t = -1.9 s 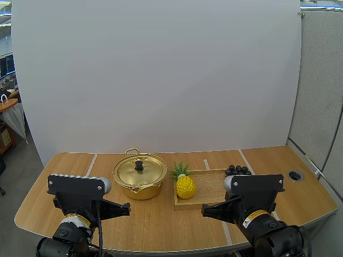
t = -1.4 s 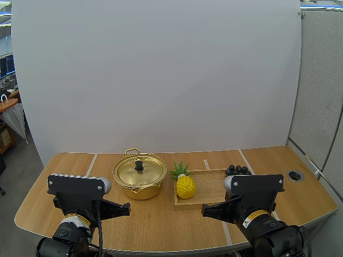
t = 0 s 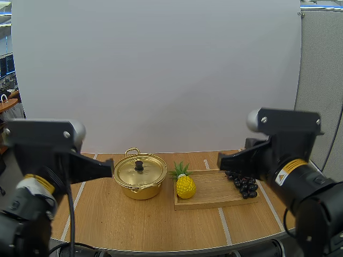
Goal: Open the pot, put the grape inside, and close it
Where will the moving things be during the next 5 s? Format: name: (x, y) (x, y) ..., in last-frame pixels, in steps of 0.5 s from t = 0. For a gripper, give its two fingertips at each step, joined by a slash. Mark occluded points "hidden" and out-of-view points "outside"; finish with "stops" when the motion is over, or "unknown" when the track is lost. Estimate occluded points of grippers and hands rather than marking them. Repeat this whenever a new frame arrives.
gold pot lid with black knob: (140, 170) (140, 170) (140, 170) (140, 170) (140, 170) (140, 170) (140, 170) (140, 170) (140, 170) (139, 169) (134, 145)
robot's left gripper: (80, 136)/(80, 136) (70, 130)/(70, 130) (93, 127)/(93, 127) (108, 131)/(108, 131) (122, 137)/(122, 137) (125, 135)/(131, 138) (124, 135)/(143, 148) (140, 136)/(154, 149) (136, 152)/(149, 164) (137, 157)/(148, 168) (136, 141)/(141, 146)
robot's right gripper: (250, 142)/(250, 142) (264, 146)/(264, 146) (258, 152)/(258, 152) (246, 154)/(246, 154) (246, 165)/(247, 165) (245, 171)/(251, 170) (233, 171)/(263, 168) (232, 169)/(262, 165) stops

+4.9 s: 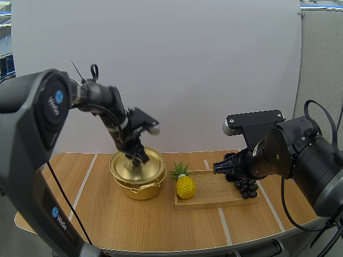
gold pot lid with black knob: (137, 165) (122, 68) (104, 10) (99, 0) stops
bunch of dark grapes: (242, 181) (242, 181) (242, 181) (242, 181) (242, 181) (242, 181) (242, 181) (243, 181) (243, 181) (243, 174) (244, 164)
robot's left gripper: (137, 153)/(142, 158) (120, 55)/(128, 61) outside outside stops
robot's right gripper: (231, 167)/(261, 164) (231, 167)/(261, 163) (233, 166)/(263, 162) (244, 169)/(273, 165) (250, 163)/(276, 159) (241, 172)/(265, 168) (239, 179)/(261, 174) (237, 184)/(258, 179) (238, 183)/(256, 179) (240, 181)/(253, 179) (247, 153)/(254, 152)

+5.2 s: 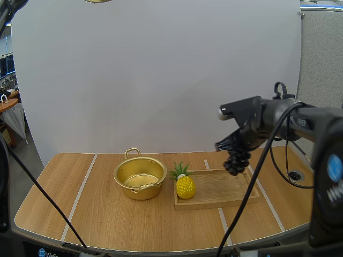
bunch of dark grapes: (237, 160) (186, 144) (144, 158) (143, 163) (141, 167) (140, 173) (140, 176) stops
robot's right gripper: (238, 144)/(245, 142) (185, 125)/(191, 123) (141, 138)/(147, 135) (137, 143)/(143, 141) (136, 154)/(141, 152) (136, 161)/(140, 159) (140, 170)/(144, 167) (133, 176)/(151, 167) (131, 166)/(150, 157) (138, 157)/(160, 147) (163, 167)/(188, 155)

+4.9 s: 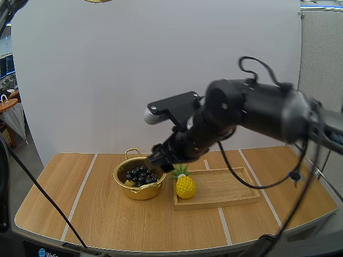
gold pot lid with black knob: (99, 0) (99, 0) (99, 0) (100, 0) (109, 6) (117, 37) (122, 79) (128, 114) (134, 150) (141, 166) (141, 168)
robot's left gripper: outside outside outside outside outside (109, 1)/(118, 4) (121, 84)/(129, 88) (128, 131)/(134, 136) (135, 148)/(140, 152) (138, 154)/(144, 158) (140, 157)/(146, 161)
robot's right gripper: (157, 161)/(181, 150) (186, 182)/(212, 170) (212, 193)/(212, 193) stops

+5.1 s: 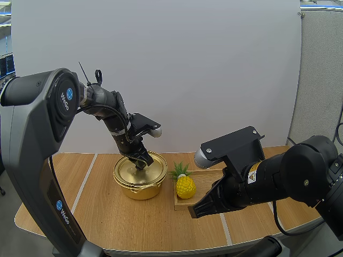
robot's left gripper: (139, 158)/(144, 162) (138, 160)/(143, 164) (137, 161)/(145, 166) (132, 160)/(147, 170) (126, 127)/(143, 139) (113, 96)/(136, 112) (95, 90)/(127, 112) (87, 104)/(122, 129) (101, 149)/(129, 168) (118, 161)/(118, 161) (111, 146)/(111, 146)
robot's right gripper: (212, 193)/(212, 193) (212, 193)/(212, 193) (212, 193)/(212, 193) (212, 193)/(212, 193) (212, 193)/(212, 193) (216, 190)/(216, 190) (219, 186)/(219, 186) (220, 186)/(220, 186) (221, 185)/(221, 185) (223, 184)/(223, 184) (228, 171)/(228, 171)

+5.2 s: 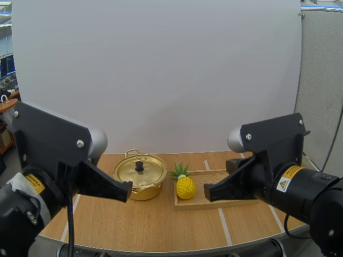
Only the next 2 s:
robot's left gripper: (106, 140)/(106, 140) (86, 121)/(86, 121) (92, 150)/(92, 150) (101, 169)/(101, 169) (105, 184)/(105, 184)
robot's right gripper: (231, 163)/(231, 163) (239, 124)/(239, 124) (227, 163)/(227, 163) (229, 177)/(229, 177) (230, 191)/(231, 191)

